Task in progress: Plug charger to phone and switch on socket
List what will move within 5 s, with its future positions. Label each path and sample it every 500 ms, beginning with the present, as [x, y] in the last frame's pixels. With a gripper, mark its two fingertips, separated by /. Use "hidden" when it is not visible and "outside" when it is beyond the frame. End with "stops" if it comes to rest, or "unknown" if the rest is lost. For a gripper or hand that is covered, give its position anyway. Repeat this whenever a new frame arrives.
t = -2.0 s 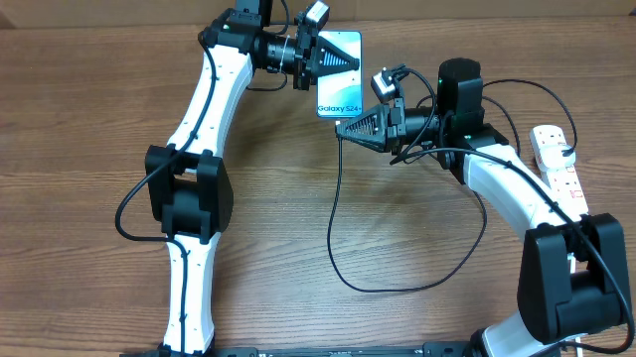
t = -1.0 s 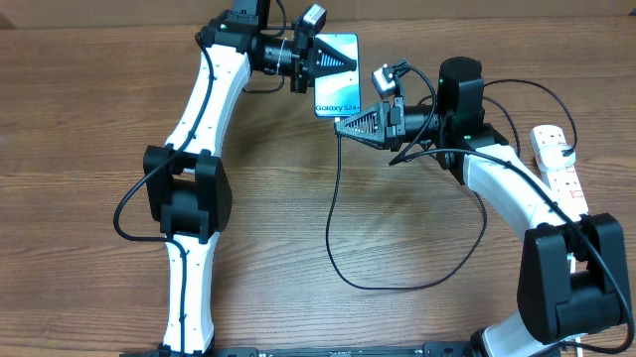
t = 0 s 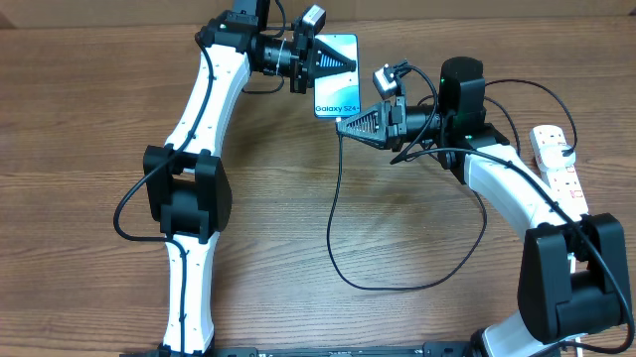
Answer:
Galaxy phone with blue screen: [336, 75] [337, 76] [338, 77] [336, 80] [345, 87] [350, 92] [342, 94] [328, 102] [326, 112] [331, 116] [336, 120]
black charger cable plug: [340, 127] [339, 127] [338, 128] [337, 131] [344, 139] [348, 144] [341, 144] [329, 150] [323, 162] [324, 172] [325, 182]
robot's left gripper: [354, 70]/[354, 69] [354, 70]/[354, 69] [356, 70]/[356, 70] [355, 72]/[355, 72] [367, 83]/[368, 83] [368, 85]/[368, 85] [352, 85]/[352, 85] [342, 96]/[342, 95] [341, 110]/[341, 110] [345, 108]/[345, 108] [353, 114]/[353, 114]
robot's right gripper: [341, 127]/[341, 127] [340, 128]/[340, 128] [339, 127]/[340, 127] [339, 128]/[339, 128] [340, 121]/[340, 125] [340, 117]/[342, 128] [386, 116]/[389, 141] [416, 180]/[417, 180] [421, 201]/[421, 201] [416, 194]/[443, 201] [402, 206]/[426, 212]

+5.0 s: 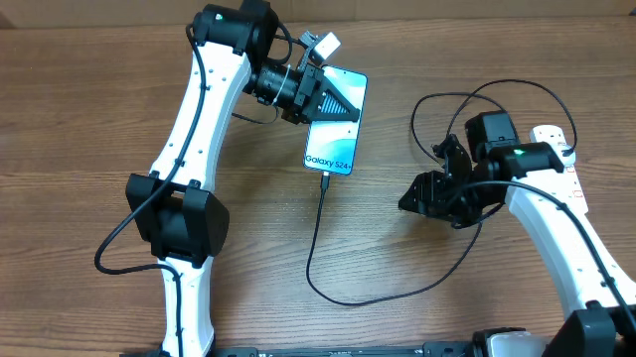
Galaxy phone with blue screen: [336, 120] [343, 109] [349, 101] [353, 98] [355, 94] [353, 92] [349, 96] [348, 103] [340, 107] [331, 112] [340, 100]
black charger cable plug: [325, 182] [338, 169] [347, 161] [350, 158] [352, 154] [351, 152] [347, 156] [343, 164] [335, 167] [327, 169] [336, 159]
robot's left gripper: [353, 114]/[353, 114] [357, 95]/[357, 95] [367, 93]/[368, 93] [368, 91]/[368, 91] [372, 88]/[372, 88] [371, 87]/[371, 87] [368, 91]/[368, 91] [361, 96]/[361, 96] [359, 104]/[359, 104] [345, 108]/[345, 108] [354, 97]/[355, 97]
robot's right gripper: [402, 206]/[426, 212] [377, 187]/[385, 186] [374, 173]/[374, 170] [357, 170]/[356, 166] [351, 163]/[351, 161] [351, 161]/[351, 161] [349, 163]/[349, 163] [347, 162]/[347, 162] [358, 152]/[362, 156] [371, 168]/[391, 179] [370, 176]/[384, 182]

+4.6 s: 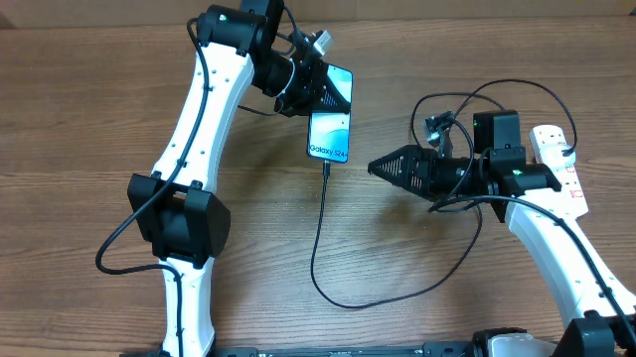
Galaxy phone with blue screen: [330, 113] [343, 97] [354, 92] [355, 89] [354, 89] [349, 93] [348, 96] [347, 96] [351, 100] [364, 113] [355, 114]
black charger cable plug: [326, 170] [339, 157] [349, 155] [350, 152] [349, 151] [345, 154] [344, 157] [344, 157] [346, 161] [353, 174] [341, 174]
robot's left gripper: [344, 109]/[345, 109] [360, 91]/[360, 91] [372, 85]/[372, 85] [373, 82]/[373, 82] [373, 82]/[373, 82] [369, 88]/[369, 88] [366, 92]/[366, 92] [366, 95]/[366, 95] [366, 96]/[366, 96] [378, 108]/[378, 108] [372, 111]/[372, 111]
robot's right gripper: [372, 170]/[393, 179] [369, 176]/[378, 178] [367, 163]/[367, 158] [344, 166]/[346, 165] [344, 162]/[344, 162] [341, 164]/[341, 164] [341, 166]/[341, 166] [341, 167]/[341, 167] [341, 166]/[341, 166] [347, 140]/[356, 142] [347, 146]/[355, 141]

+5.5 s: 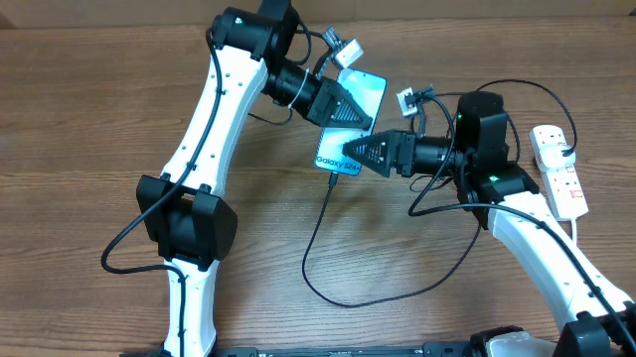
Galaxy phone with blue screen: [351, 122] [337, 132] [324, 151] [309, 168] [304, 176] [304, 185] stops
black charger cable plug: [333, 179] [315, 183] [311, 196] [303, 209] [301, 215] [303, 224] stops
robot's left gripper: [367, 122]/[367, 122] [354, 130]/[354, 130] [331, 147]/[332, 147] [311, 168]/[311, 168] [307, 174]/[307, 174] [308, 181]/[309, 181] [299, 182]/[312, 181] stops
robot's right gripper: [347, 150]/[363, 148] [360, 163]/[390, 170] [373, 174]/[409, 182] [381, 174]/[421, 184] stops

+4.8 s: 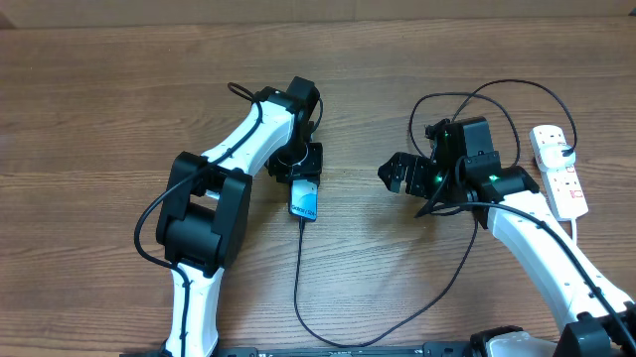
robot's left gripper: [298, 184]/[315, 183] [297, 186]/[314, 185] [295, 186]/[313, 185] [294, 186]/[312, 185] [291, 186]/[311, 186] [287, 187]/[313, 186] [285, 188]/[313, 187] [283, 188]/[314, 187] [280, 189]/[316, 188] [277, 175]/[320, 173] [238, 136]/[282, 125]

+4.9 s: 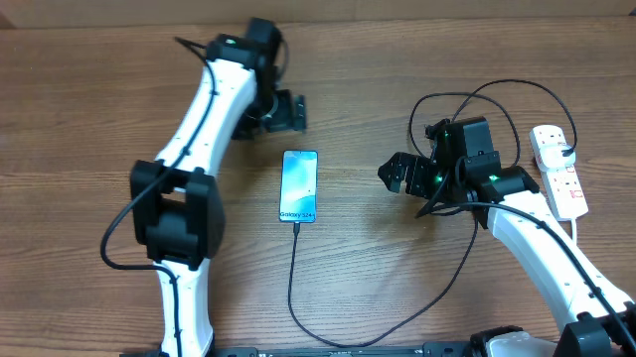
robot's left gripper: [250, 137]/[295, 128] [216, 135]/[259, 120] stops
robot's right gripper: [383, 174]/[422, 183] [383, 173]/[422, 183] [381, 161]/[418, 169] [411, 166]/[411, 166] [417, 154]/[417, 154] [460, 136]/[481, 143] [539, 131]/[572, 166] [607, 138]/[632, 186] [600, 161]/[622, 205] [598, 167]/[623, 210] [607, 171]/[634, 214]

